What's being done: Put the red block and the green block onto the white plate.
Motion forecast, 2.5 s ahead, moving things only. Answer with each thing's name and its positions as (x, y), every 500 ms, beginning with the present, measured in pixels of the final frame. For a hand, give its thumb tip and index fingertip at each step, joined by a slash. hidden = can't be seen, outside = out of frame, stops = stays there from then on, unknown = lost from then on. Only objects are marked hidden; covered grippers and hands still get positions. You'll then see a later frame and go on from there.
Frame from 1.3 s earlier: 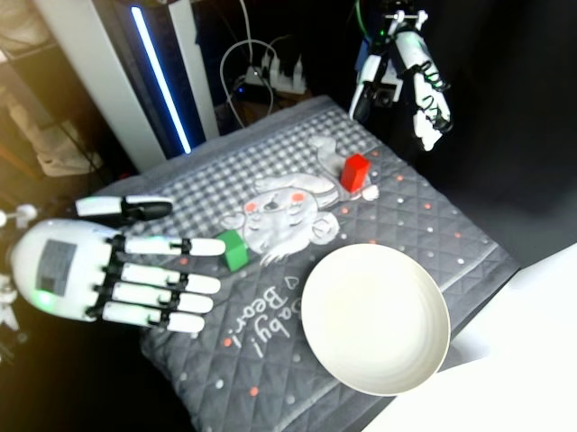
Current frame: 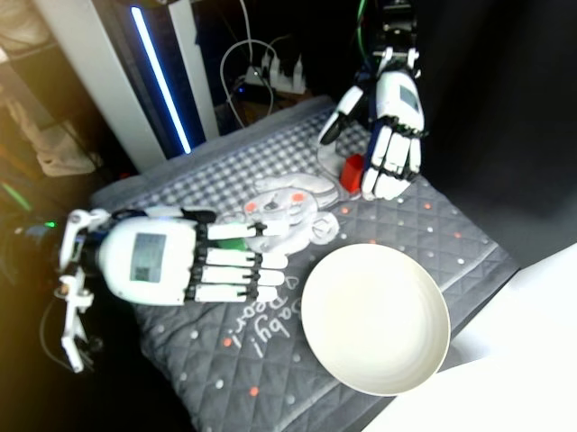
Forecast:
red block: (354, 173) (354, 173) (351, 167) (356, 180) (369, 234) (378, 281)
green block: (233, 249) (233, 248) (232, 247) hidden (327, 312) (332, 303)
left robot hand: (215, 217)/(288, 228) (218, 232)/(275, 243) (218, 237)/(264, 248) (246, 239)/(296, 251) (292, 278)/(348, 300) (294, 229)/(379, 251)
right robot hand: (322, 143)/(368, 197) (328, 150)/(361, 195) (331, 156)/(349, 187) (339, 174)/(351, 199) (353, 225)/(366, 248) (353, 197)/(404, 233)

